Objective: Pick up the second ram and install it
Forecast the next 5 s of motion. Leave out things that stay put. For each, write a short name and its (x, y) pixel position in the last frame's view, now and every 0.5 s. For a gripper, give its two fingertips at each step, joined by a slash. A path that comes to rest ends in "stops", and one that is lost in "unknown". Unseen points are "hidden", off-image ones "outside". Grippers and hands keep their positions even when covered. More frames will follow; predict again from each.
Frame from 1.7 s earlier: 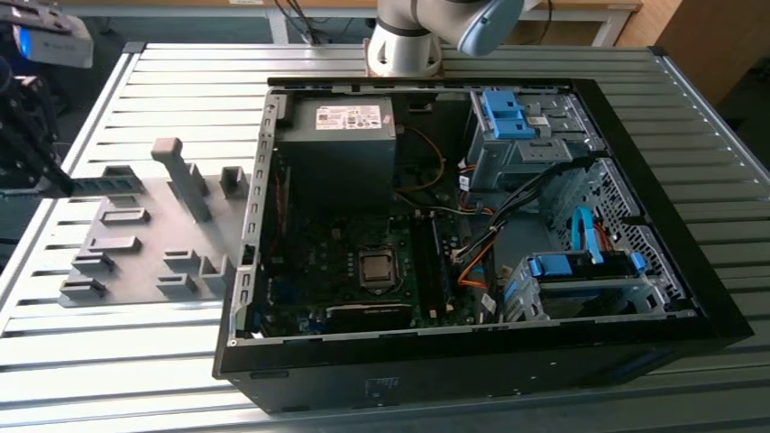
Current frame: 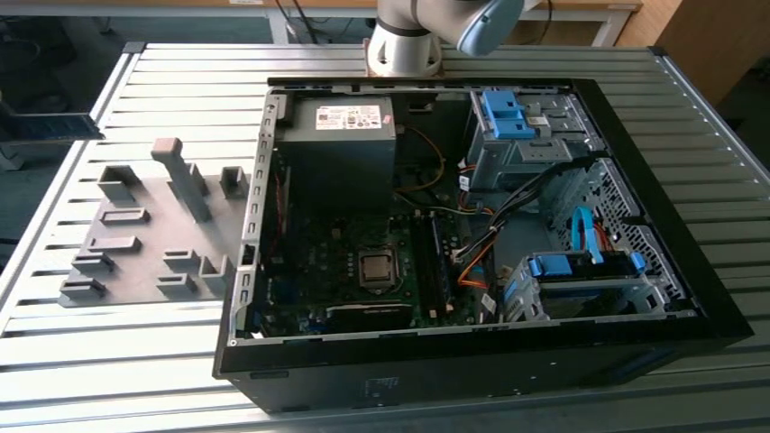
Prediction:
blue RAM stick: (5, 127) (10, 126) (14, 125) (31, 125) (47, 124) (63, 124) (75, 124) (84, 124) (93, 124) (104, 124) (116, 124)
gripper: (15, 136)/(13, 139) (12, 133)/(10, 137) (24, 133)/(22, 136) (47, 133)/(45, 136) (58, 133)/(56, 136) (71, 133)/(70, 136) (85, 133)/(84, 136) (91, 133)/(90, 136) (98, 133)/(97, 136) (108, 133)/(107, 136) (121, 132)/(119, 136)

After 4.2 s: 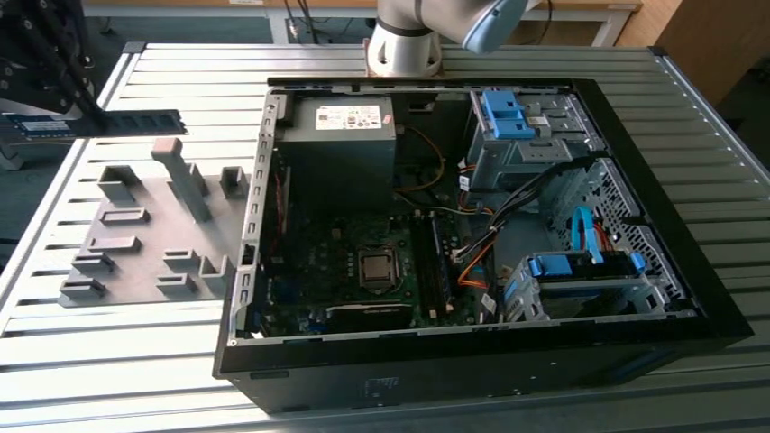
blue RAM stick: (96, 124) (109, 124) (121, 124) (134, 124) (148, 123) (164, 123) (180, 123) (196, 122) (212, 122) (228, 122) (245, 121)
gripper: (101, 133)/(100, 136) (113, 133)/(112, 136) (125, 132)/(124, 136) (137, 132)/(136, 136) (150, 132)/(149, 135) (166, 132)/(165, 135) (180, 132)/(179, 135) (196, 132)/(195, 135) (211, 132)/(211, 135) (226, 132)/(226, 135) (241, 132)/(240, 135)

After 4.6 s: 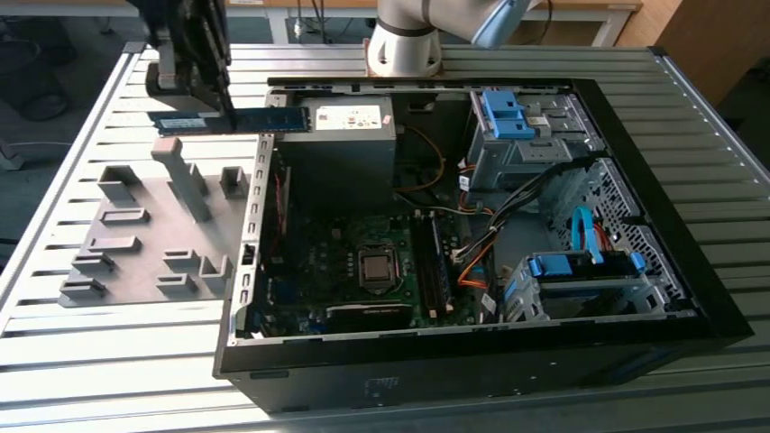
blue RAM stick: (231, 121) (249, 121) (266, 121) (284, 121) (302, 120) (318, 120) (335, 119) (351, 119) (362, 119) stops
gripper: (229, 132)/(229, 135) (244, 132)/(243, 135) (261, 131)/(261, 134) (279, 131)/(279, 134) (297, 131)/(297, 134) (314, 131)/(314, 134) (330, 131)/(330, 134) (344, 131)/(344, 134) (358, 130)/(359, 133) stops

